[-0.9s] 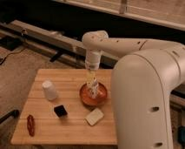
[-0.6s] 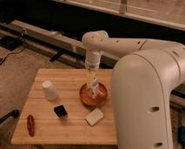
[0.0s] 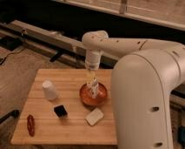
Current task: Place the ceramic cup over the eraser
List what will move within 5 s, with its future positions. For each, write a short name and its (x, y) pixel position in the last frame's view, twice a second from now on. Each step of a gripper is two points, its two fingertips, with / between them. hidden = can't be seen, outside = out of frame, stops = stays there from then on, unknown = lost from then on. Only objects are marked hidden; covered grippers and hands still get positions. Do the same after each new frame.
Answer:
white ceramic cup: (50, 90) (50, 90) (50, 90) (50, 90) (50, 90) (50, 90) (50, 90) (50, 90) (50, 90) (50, 91) (54, 94)
robot's right gripper: (89, 88)/(90, 74) (89, 88)/(90, 74) (89, 88)/(90, 74) (88, 88)/(89, 73) (75, 89)/(74, 74) (59, 94)/(56, 79) (53, 93)/(48, 79) (49, 94)/(44, 81) (50, 96)/(45, 83) (50, 97)/(45, 84) (52, 94)/(49, 87)

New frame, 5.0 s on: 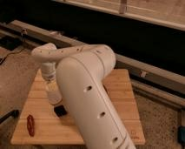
white ceramic cup: (54, 94) (55, 92) (56, 89) (60, 91) (62, 96) (60, 101) (58, 105) (57, 108) (59, 110) stops
robot's right gripper: (52, 94)/(49, 87) (52, 90)/(52, 89) (53, 85)/(53, 84) (58, 85)/(57, 84) (60, 91)/(59, 90) (54, 96)/(54, 95) (52, 99)/(51, 98) (52, 102)/(52, 101) (55, 106)/(53, 103) (59, 112)/(52, 99) (60, 113)/(52, 97)

